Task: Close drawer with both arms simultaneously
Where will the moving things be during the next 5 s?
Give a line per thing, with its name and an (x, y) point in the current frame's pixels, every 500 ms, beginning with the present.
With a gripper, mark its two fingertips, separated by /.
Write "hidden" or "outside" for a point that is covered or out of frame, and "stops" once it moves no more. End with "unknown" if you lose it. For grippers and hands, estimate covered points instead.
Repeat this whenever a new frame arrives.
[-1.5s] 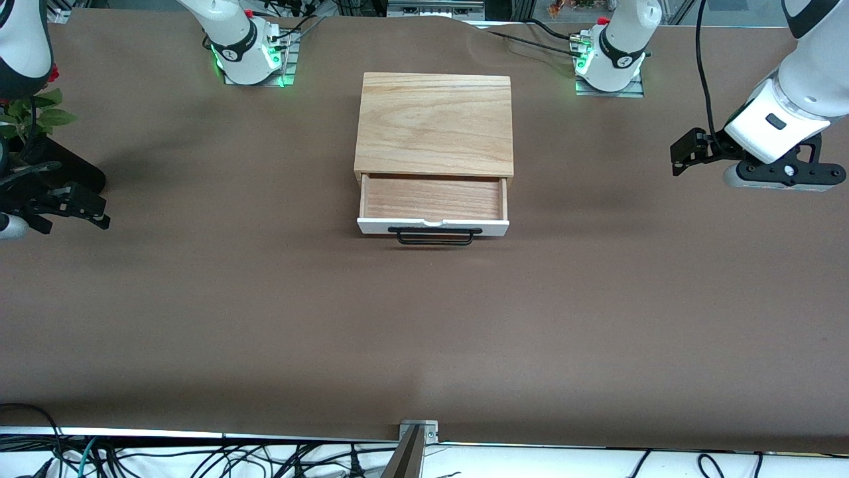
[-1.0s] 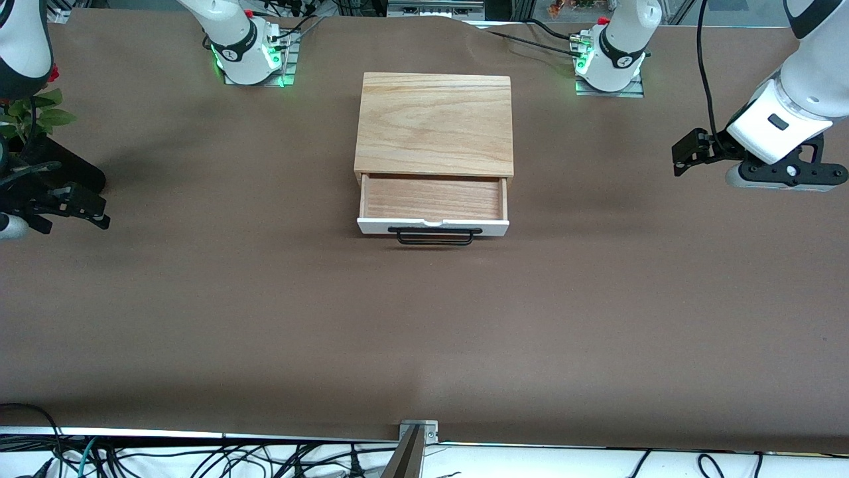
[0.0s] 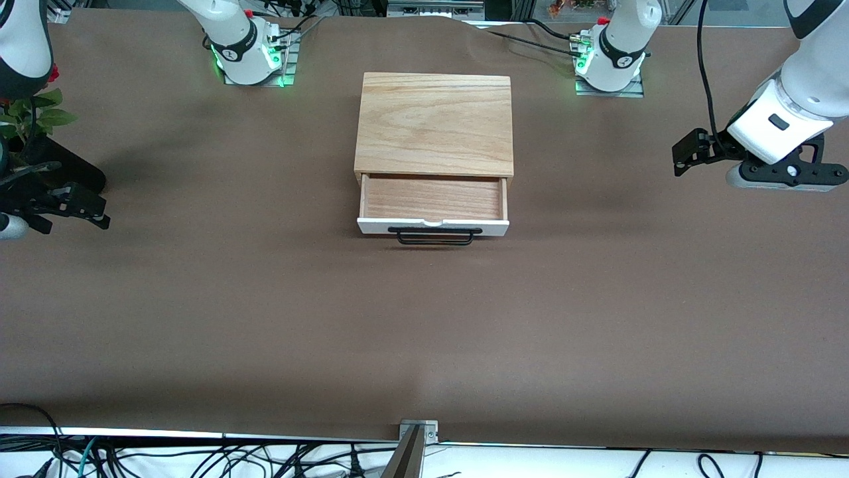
robot's left gripper: (676, 171)/(730, 174) (676, 171)/(731, 174) (676, 171)/(731, 174) (677, 171)/(731, 174) (671, 170)/(724, 173) (604, 206)/(647, 214) (507, 240)/(544, 251) (473, 237)/(508, 248) (465, 232)/(499, 243) stops
robot's right gripper: (53, 230)/(106, 226) (54, 230)/(107, 226) (54, 230)/(107, 226) (63, 232)/(115, 227) (130, 251)/(178, 241) (235, 278)/(274, 265) (305, 292)/(343, 279) (345, 285)/(381, 273) (375, 263)/(409, 252) (377, 245)/(410, 235) (377, 238)/(410, 228)

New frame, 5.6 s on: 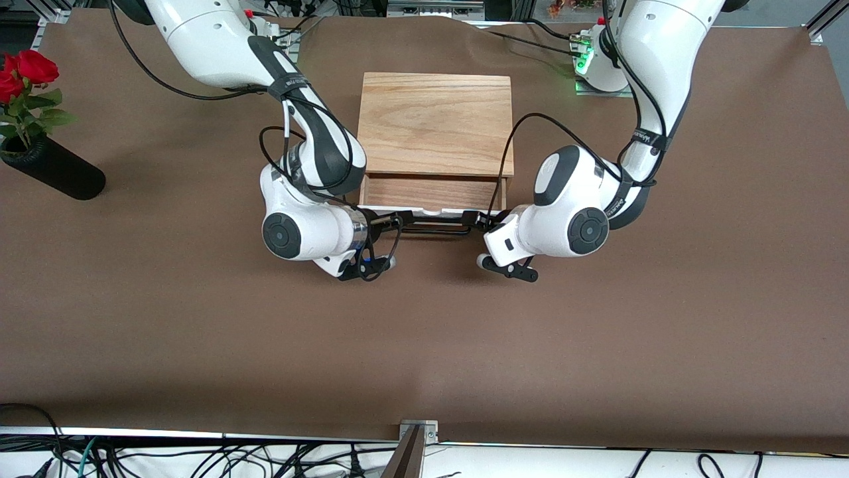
wooden drawer with white front: (434, 179) (434, 168) (434, 156) (434, 146) stops
robot's left gripper: (464, 221)/(497, 232) (466, 209)/(499, 220) (471, 195)/(503, 206) (476, 182)/(508, 194) (483, 180)/(516, 192) (533, 208)/(571, 220) (592, 224)/(638, 235) (654, 212)/(709, 219) (675, 185)/(728, 188) (682, 174)/(735, 177) (686, 176)/(739, 179)
robot's right gripper: (378, 229)/(410, 219) (380, 219)/(413, 209) (383, 206)/(416, 195) (379, 194)/(411, 182) (378, 193)/(410, 182) (383, 208)/(415, 196) (337, 255)/(373, 245) (243, 287)/(284, 278) (117, 270)/(164, 269) (72, 227)/(125, 225) (63, 211)/(118, 208)

